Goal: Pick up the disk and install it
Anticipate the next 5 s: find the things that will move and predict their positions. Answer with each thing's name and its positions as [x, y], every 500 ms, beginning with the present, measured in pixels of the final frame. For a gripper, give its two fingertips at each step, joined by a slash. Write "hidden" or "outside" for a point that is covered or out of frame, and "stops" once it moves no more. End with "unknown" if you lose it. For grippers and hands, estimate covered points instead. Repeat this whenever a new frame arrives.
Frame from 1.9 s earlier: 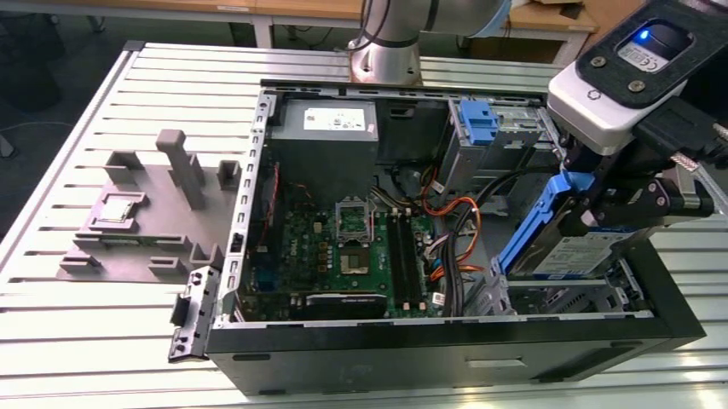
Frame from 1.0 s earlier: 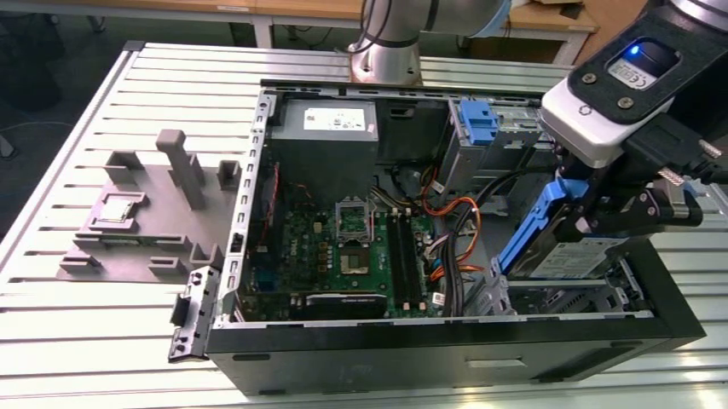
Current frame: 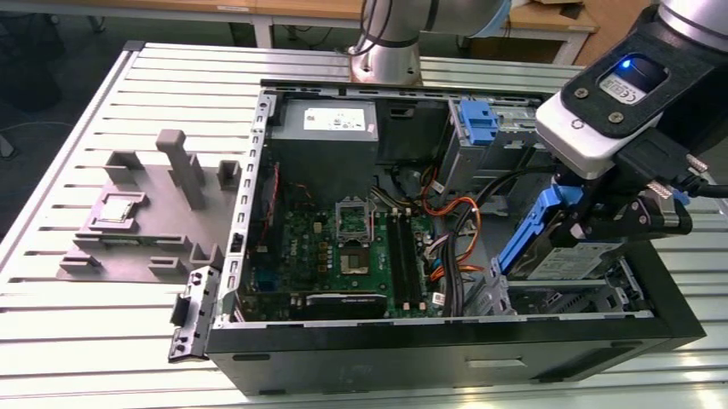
hard disk in blue caddy: [570, 241] [567, 244] [565, 246] [563, 249] [561, 251] [559, 254] [556, 257] [554, 260] [552, 262] [549, 265] [547, 268]
gripper: [564, 242]/[554, 217] [562, 245]/[552, 220] [560, 248]/[550, 223] [558, 251]/[548, 225] [556, 253]/[546, 228] [554, 256]/[544, 231] [552, 259]/[543, 233] [550, 261]/[541, 236] [548, 264]/[539, 239] [546, 267]/[537, 242] [544, 270]/[535, 245]

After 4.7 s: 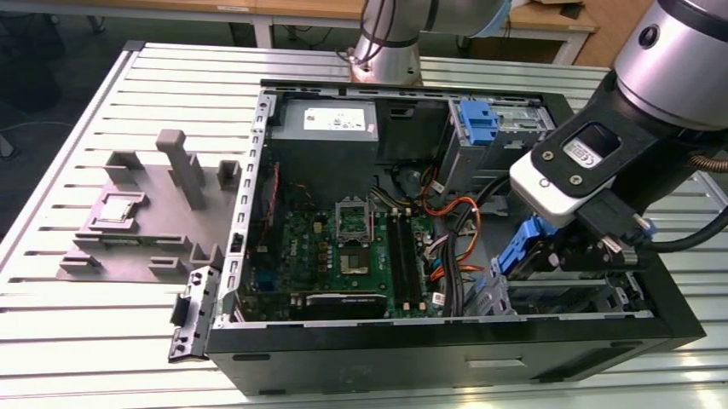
hard disk in blue caddy: [548, 266] [546, 269] [544, 272] [541, 275] [541, 276] [540, 276] [540, 276] [540, 276] [540, 276] [538, 278] [535, 282]
gripper: [545, 269]/[537, 244] [543, 271]/[535, 247] [541, 274]/[533, 250] stops

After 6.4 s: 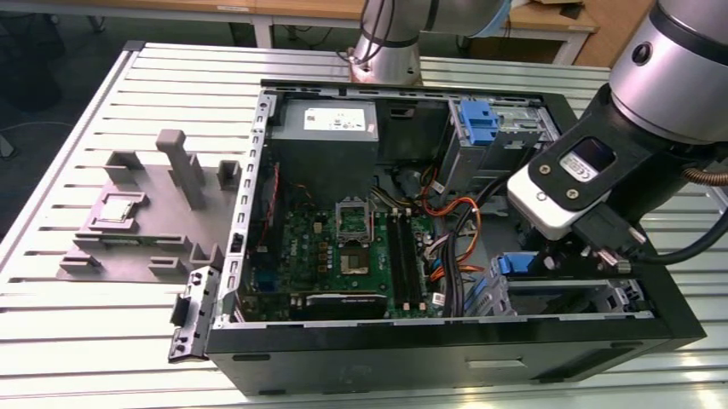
gripper: [542, 273]/[534, 249] [539, 265]/[536, 258] [538, 261]/[538, 261] [538, 261]/[538, 261] [538, 261]/[538, 261] [539, 261]/[539, 261] [547, 261]/[547, 261] [547, 261]/[547, 261] [552, 256]/[552, 255] [559, 248]/[559, 248] [559, 249]/[559, 249]

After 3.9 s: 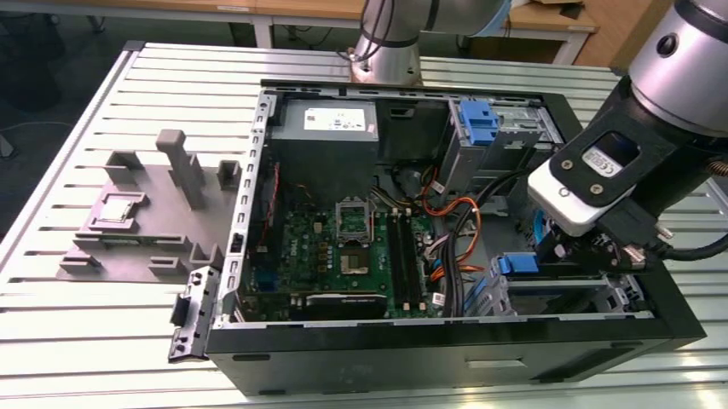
gripper: [551, 257]/[551, 257] [558, 250]/[558, 249] [559, 249]/[559, 249] [560, 249]/[560, 249] [563, 249]/[563, 249] [571, 249]/[571, 248] [573, 249]/[573, 249] [580, 248]/[580, 248] [590, 245]/[590, 245] [590, 239]/[590, 239] [595, 233]/[594, 233]

